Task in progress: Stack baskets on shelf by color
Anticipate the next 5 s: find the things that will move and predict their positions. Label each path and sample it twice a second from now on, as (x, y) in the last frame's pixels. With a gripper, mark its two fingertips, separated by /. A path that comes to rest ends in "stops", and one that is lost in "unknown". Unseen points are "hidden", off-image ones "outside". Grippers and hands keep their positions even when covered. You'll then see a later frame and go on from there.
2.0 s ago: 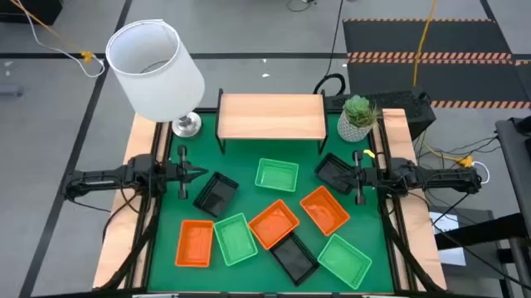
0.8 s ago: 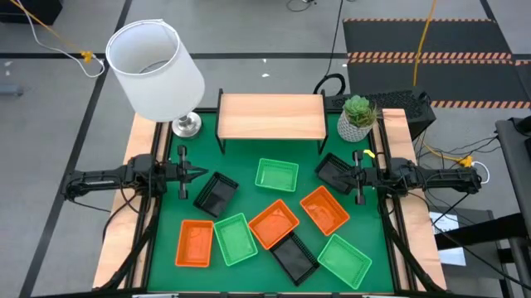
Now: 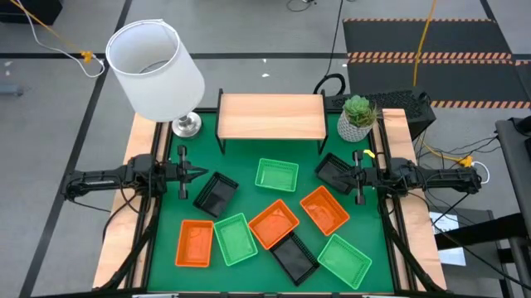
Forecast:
robot's right gripper: (331, 180)/(331, 180) (331, 180)/(331, 180) (331, 180)/(331, 180) (331, 180)/(331, 180) (331, 180)/(331, 180) (331, 179)/(331, 179) (333, 178)/(333, 178) (334, 158)/(334, 158) (316, 157)/(316, 157) (304, 164)/(304, 164) (300, 170)/(300, 170)

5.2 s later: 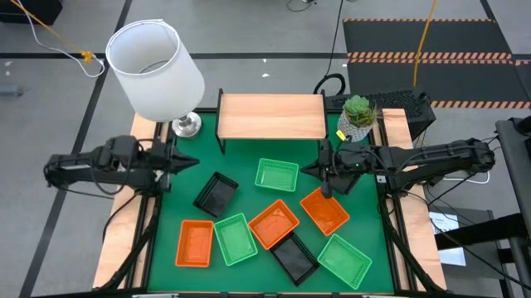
green plastic basket: (276, 175) (276, 175) (276, 175) (276, 175) (277, 173) (275, 171) (273, 171) (273, 171) (277, 169) (283, 165) (290, 150)
robot's left gripper: (202, 162)/(201, 163) (220, 169)/(220, 170) (241, 187)/(241, 188) (249, 188)/(249, 189) (249, 195)/(249, 196) (248, 199)/(248, 200) (251, 199)/(251, 200) (252, 199)/(251, 200) (252, 199)/(251, 200) (257, 198)/(257, 199) (259, 189)/(259, 190)
robot's right gripper: (300, 171)/(300, 171) (298, 172)/(298, 172) (292, 183)/(292, 181) (295, 191)/(293, 182) (294, 188)/(290, 179) (291, 189)/(287, 181) (289, 186)/(287, 183) (288, 189)/(285, 183) (284, 187)/(284, 186) (284, 187)/(284, 187) (288, 169)/(288, 168)

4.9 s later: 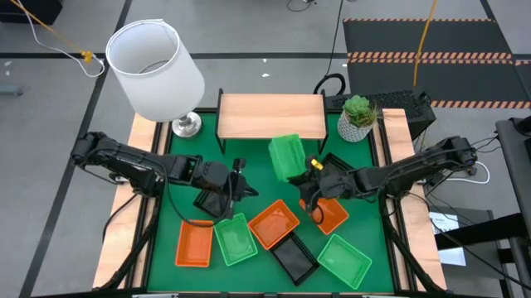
green plastic basket: (288, 158) (296, 115) (299, 98) (304, 100) (310, 102) (309, 105) (309, 106) (308, 106) (308, 107) (309, 107) (310, 101)
robot's left gripper: (259, 193)/(258, 194) (260, 175)/(260, 176) stops
robot's right gripper: (287, 177)/(287, 176) (288, 136)/(288, 135) (287, 119)/(287, 119) (296, 114)/(296, 113) (300, 113)/(300, 112) (297, 122)/(297, 121) (297, 121)/(298, 120) (297, 123)/(297, 120) (295, 130)/(296, 121) (282, 120)/(283, 117) (290, 120)/(290, 119)

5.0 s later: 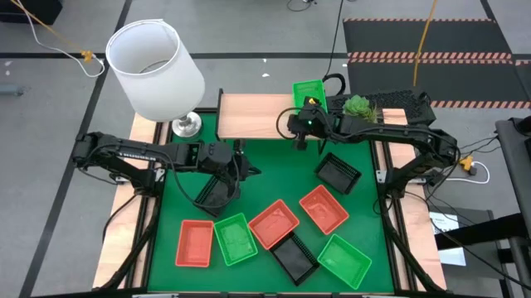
robot's right gripper: (290, 120)/(290, 119) (298, 110)/(299, 108) (304, 116)/(307, 105) (304, 117)/(305, 112) (298, 121)/(298, 121) (296, 124)/(296, 123) (299, 126)/(300, 125) (300, 125)/(300, 125) (300, 127)/(301, 124) (301, 128)/(301, 122) (303, 126)/(303, 120)

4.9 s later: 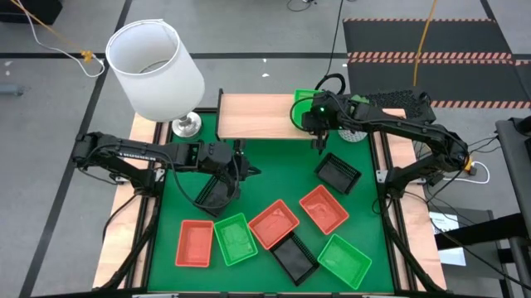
black plastic basket: (216, 195) (216, 195) (216, 195) (216, 195) (216, 195) (216, 195) (217, 193) (218, 191) (233, 176) (248, 151) (263, 111)
robot's left gripper: (260, 172)/(260, 173) (260, 172)/(260, 173) (256, 177)/(256, 178) (234, 198)/(232, 206) (211, 205)/(210, 214) (203, 206)/(201, 214) (206, 207)/(203, 214) (210, 208)/(209, 210) (223, 202)/(223, 203) (242, 167)/(241, 168) (260, 128)/(260, 129)
robot's right gripper: (303, 126)/(303, 120) (301, 128)/(302, 119) (296, 158)/(298, 147) (292, 207)/(291, 196) stops

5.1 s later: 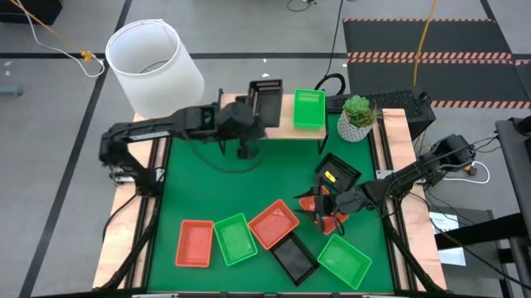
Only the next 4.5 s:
robot's left gripper: (264, 125)/(264, 125) (270, 123)/(270, 124) (270, 125)/(270, 125) (271, 124)/(271, 126) (271, 124)/(271, 125) (271, 124)/(271, 126) (273, 119)/(273, 128) (268, 134)/(270, 144) (276, 151)/(278, 160) (273, 159)/(274, 169)
robot's right gripper: (293, 209)/(293, 197) (294, 209)/(294, 198) (294, 209)/(294, 198) (294, 209)/(294, 198) (294, 209)/(294, 198) (294, 209)/(294, 198) (293, 208)/(293, 197) (295, 200)/(296, 189) (297, 168)/(299, 160) (296, 147)/(298, 138)

